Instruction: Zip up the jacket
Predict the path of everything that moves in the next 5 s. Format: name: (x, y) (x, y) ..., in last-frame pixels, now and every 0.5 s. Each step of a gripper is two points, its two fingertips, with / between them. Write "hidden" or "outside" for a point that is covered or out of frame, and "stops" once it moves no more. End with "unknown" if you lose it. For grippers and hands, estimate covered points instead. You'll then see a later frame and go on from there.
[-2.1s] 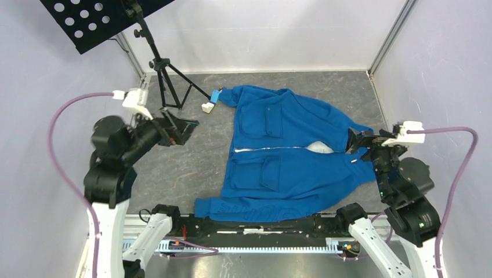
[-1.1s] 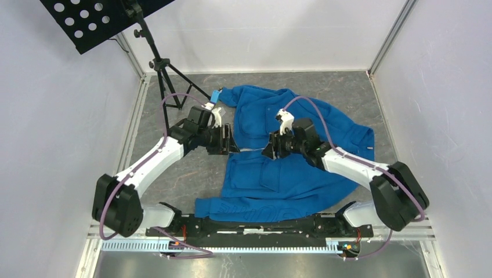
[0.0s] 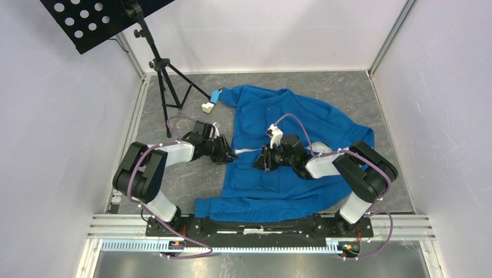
robot's left gripper: (235, 161)/(238, 159) (237, 151)/(237, 151) (241, 148)/(241, 148) (239, 150)/(239, 150) (233, 150)/(241, 152) (232, 151)/(240, 147) (240, 152)/(244, 151) (237, 155)/(242, 154) (236, 157)/(239, 156) (235, 158)/(235, 158) (235, 162)/(235, 162)
robot's right gripper: (253, 165)/(256, 164) (249, 158)/(255, 153) (249, 150)/(256, 137) (244, 149)/(248, 141) (247, 152)/(247, 152) (246, 151)/(246, 151) (246, 156)/(246, 156) (246, 156)/(246, 156) (246, 155)/(246, 155) (243, 154)/(248, 146) (233, 150)/(241, 147)

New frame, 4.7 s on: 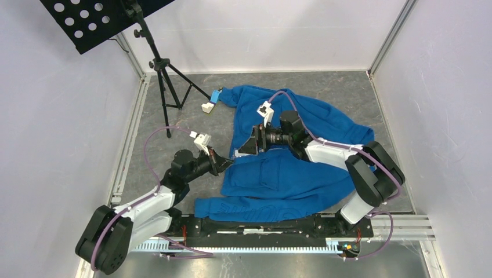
robot's right gripper: (239, 150)/(246, 146) (231, 153)/(239, 151) (226, 154)/(233, 153) (236, 159)/(236, 156) (239, 153)/(244, 144) (237, 138)/(242, 130) (238, 144)/(243, 136) (237, 148)/(243, 139) (238, 138)/(247, 132) (236, 150)/(242, 146) (234, 160)/(237, 157)

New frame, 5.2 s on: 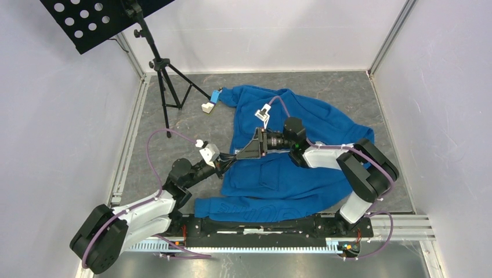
robot's left gripper: (239, 155)/(239, 155) (241, 152)/(241, 152) (238, 159)/(238, 159) (235, 159)/(235, 159) (235, 163)/(235, 163) (236, 168)/(236, 168) (236, 168)/(236, 168) (236, 169)/(236, 169) stops
robot's right gripper: (236, 157)/(238, 155) (238, 157)/(240, 151) (241, 157)/(240, 146) (243, 132)/(252, 122) (240, 139)/(247, 130) (236, 146)/(241, 138) (239, 142)/(241, 140) (236, 132)/(236, 132) (234, 136)/(235, 135) (232, 139)/(235, 135) (232, 139)/(237, 134)

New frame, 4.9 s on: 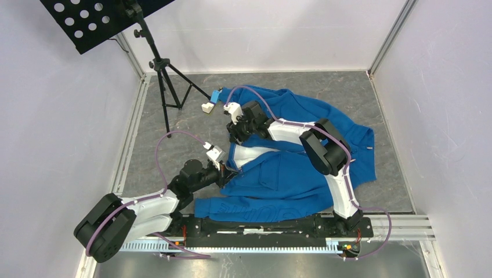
robot's left gripper: (238, 172)/(238, 172) (238, 172)/(238, 172) (239, 172)/(239, 172) (239, 171)/(239, 171) (240, 166)/(240, 166) (242, 153)/(242, 153) (248, 153)/(248, 153) stops
robot's right gripper: (232, 139)/(236, 133) (234, 140)/(239, 134) (235, 141)/(240, 135) (237, 137)/(238, 136) (238, 127)/(238, 127) (255, 140)/(255, 140) (256, 142)/(256, 142) (255, 146)/(255, 146) (254, 148)/(254, 148) stops

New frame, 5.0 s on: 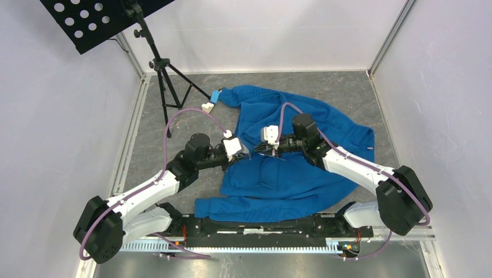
robot's left gripper: (246, 156)/(246, 156) (246, 156)/(246, 156) (246, 155)/(246, 155) (246, 155)/(246, 155) (244, 152)/(244, 152) (247, 159)/(247, 159) (244, 154)/(245, 157) (233, 147)/(244, 152) (240, 145)/(245, 145) (245, 142)/(247, 142) (244, 147)/(244, 147)
robot's right gripper: (253, 150)/(253, 150) (253, 145)/(253, 145) (253, 149)/(253, 149) (252, 150)/(252, 150) (247, 148)/(247, 148) (246, 153)/(246, 153) (246, 151)/(246, 151) (247, 146)/(247, 146) (247, 145)/(247, 145) (247, 145)/(247, 145) (247, 147)/(253, 133)

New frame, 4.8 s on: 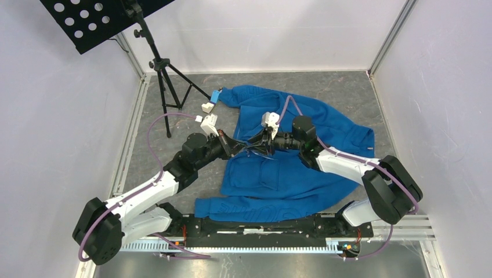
robot's left gripper: (246, 144)/(246, 144) (242, 149)/(242, 149) (243, 149)/(243, 149) (242, 145)/(242, 145) (243, 146)/(243, 146) (243, 145)/(243, 145) (239, 147)/(239, 147) (239, 146)/(240, 146) (240, 148)/(244, 147) (242, 149)/(242, 149) (236, 145)/(236, 145)
robot's right gripper: (247, 146)/(248, 141) (256, 146)/(266, 135) (250, 170)/(259, 160) (244, 165)/(250, 160) (238, 156)/(245, 152) (241, 153)/(242, 153) (246, 153)/(246, 153) (244, 156)/(244, 156) (244, 158)/(244, 158) (242, 157)/(242, 157) (243, 149)/(243, 149)

